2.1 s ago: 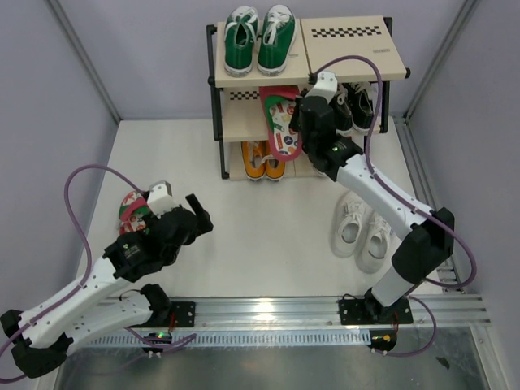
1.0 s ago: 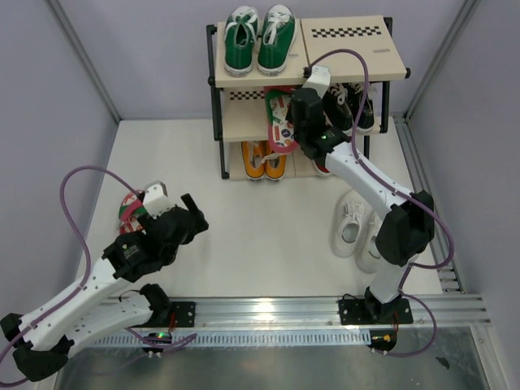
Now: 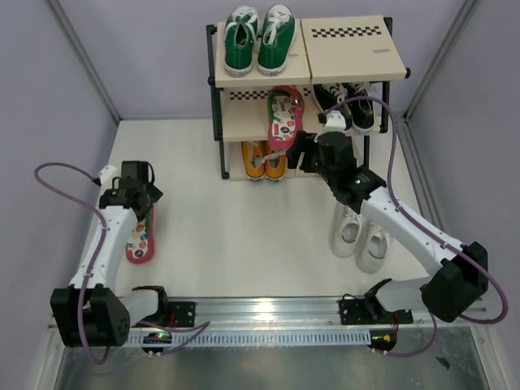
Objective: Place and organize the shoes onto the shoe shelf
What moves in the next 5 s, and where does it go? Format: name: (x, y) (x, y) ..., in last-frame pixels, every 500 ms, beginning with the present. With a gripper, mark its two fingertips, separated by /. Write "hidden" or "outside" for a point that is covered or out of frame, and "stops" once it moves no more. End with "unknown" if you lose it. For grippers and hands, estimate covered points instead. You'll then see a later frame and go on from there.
pink patterned flip-flop: (137, 226) (137, 226) (143, 223) (155, 209) (189, 182) (215, 154) (232, 138) (239, 131) (242, 127) (245, 122) (247, 120)
robot's left gripper: (131, 221)/(150, 199) (140, 221)/(153, 203) (144, 212)/(146, 209) (154, 199)/(154, 199) (188, 169)/(188, 169) (221, 141)/(221, 141) (237, 124)/(237, 124) (245, 113)/(246, 113) (248, 107)/(248, 107) (251, 102)/(251, 102) (253, 100)/(254, 100)
robot's right gripper: (288, 152)/(311, 153) (298, 169)/(320, 170) (300, 173)/(323, 174) (304, 177)/(327, 179) (309, 177)/(332, 181) (317, 177)/(341, 181) (318, 178)/(342, 183) (316, 177)/(340, 181) (312, 178)/(335, 181) stops

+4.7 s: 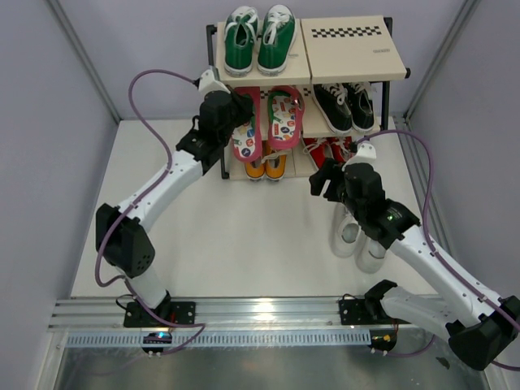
robot's left gripper: (251, 100)/(251, 100) (255, 99)/(255, 99) (247, 104)/(259, 98) (225, 117)/(244, 107) (222, 152)/(238, 137) (226, 147)/(238, 132) (234, 144)/(244, 130) (242, 138)/(249, 128) (242, 136)/(249, 126) (240, 135)/(248, 125) (236, 134)/(244, 124)
robot's right gripper: (311, 178)/(334, 181) (310, 178)/(333, 181) (306, 180)/(329, 182) (302, 171)/(323, 175) (295, 147)/(313, 157) (292, 139)/(308, 151) (296, 136)/(311, 148) (291, 139)/(307, 151) (288, 129)/(304, 141) (280, 129)/(294, 139) (281, 127)/(290, 132)

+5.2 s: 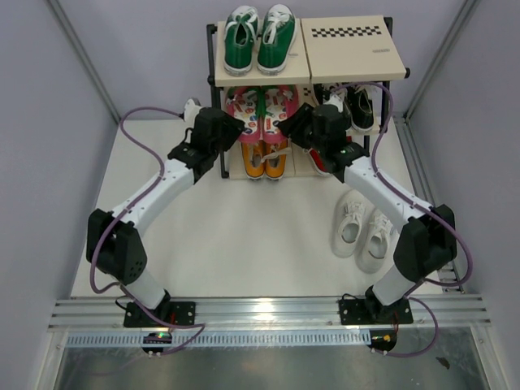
robot's left gripper: (234, 132)/(242, 122) (235, 128)/(242, 119) (229, 133)/(245, 114) (223, 145)/(240, 128) (219, 154)/(236, 138) (218, 156)/(236, 140) (206, 159)/(229, 144) (184, 200)/(211, 190) (178, 218)/(205, 209) stops
robot's right gripper: (280, 126)/(289, 131) (276, 125)/(291, 133) (275, 126)/(292, 134) (278, 126)/(290, 133) (280, 124)/(291, 130) (276, 121)/(294, 130) (285, 141)/(307, 152) (337, 212)/(362, 225) (353, 228)/(368, 238) (351, 227)/(362, 234) (351, 233)/(358, 237)

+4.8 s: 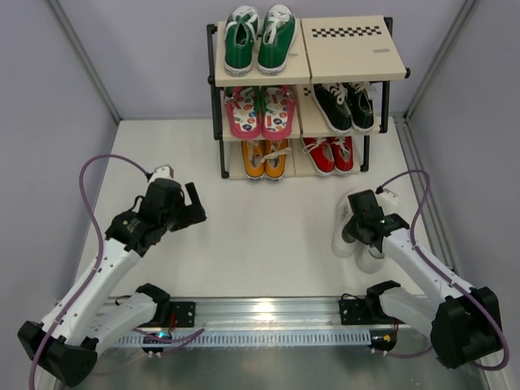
white sneaker: (349, 223) (346, 219) (347, 191) (368, 120) (352, 31) (355, 16) (346, 24) (344, 28) (343, 32) (341, 36) (342, 38)
robot's left gripper: (176, 220)/(204, 211) (175, 222)/(202, 213) (172, 218)/(200, 210) (173, 210)/(202, 202) (171, 189)/(201, 182) (172, 188)/(202, 181) (171, 191)/(201, 183) (170, 194)/(200, 186) stops
robot's right gripper: (351, 229)/(360, 234) (355, 235)/(355, 235) (354, 211)/(355, 211) (380, 146)/(381, 147) (367, 48)/(368, 49) (371, 23)/(372, 23) (356, 36)/(357, 36) (354, 39)/(355, 39) (346, 31)/(355, 33) (337, 26)/(362, 32) (327, 39)/(360, 44)

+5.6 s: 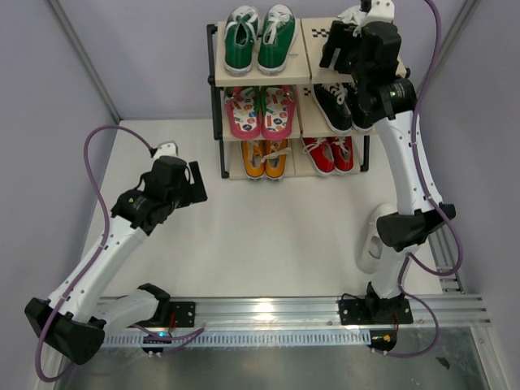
white sneaker: (344, 38) (340, 37) (333, 37) stops
white sneaker: (377, 237) (377, 237) (377, 237) (377, 237) (377, 237) (377, 237) (377, 237) (377, 237) (377, 237) (382, 228) (401, 189)
robot's left gripper: (172, 196)/(201, 189) (171, 196)/(200, 189) (170, 196)/(200, 190) (170, 196)/(200, 190) (170, 196)/(200, 190) (172, 196)/(202, 190) (178, 200)/(207, 193) (179, 206)/(208, 199) stops
robot's right gripper: (324, 48)/(355, 51) (322, 50)/(348, 49) (321, 54)/(346, 50) (323, 57)/(346, 51) (323, 63)/(354, 58) (356, 98)/(392, 101) (373, 203)/(399, 223) (382, 226)/(399, 250) (378, 242)/(391, 263) (380, 258)/(383, 261) (398, 221)/(399, 221)

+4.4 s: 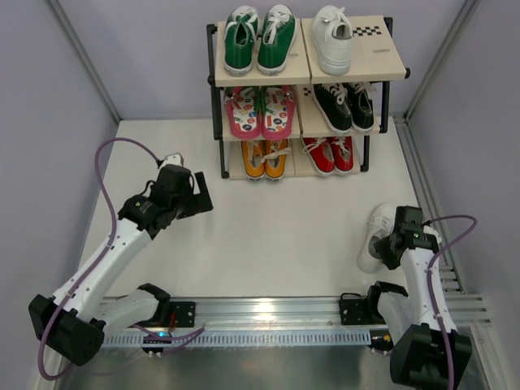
white sneaker: (377, 237) (395, 204) (432, 98) (415, 29) (403, 12) (391, 17) (384, 23) (377, 28) (380, 28) (380, 28) (374, 41)
robot's left gripper: (180, 209)/(209, 201) (181, 208)/(210, 201) (181, 206)/(210, 200) (183, 203)/(212, 197) (187, 199)/(215, 192) stops
robot's right gripper: (378, 253)/(384, 263) (386, 240)/(387, 241) (436, 139)/(437, 140) (424, 59)/(425, 59) (410, 34)/(411, 35) (399, 48)/(400, 49) (393, 52)/(394, 52) (386, 54)/(387, 54) (387, 54)/(388, 54) (389, 55)/(390, 56) (384, 39)/(395, 45)

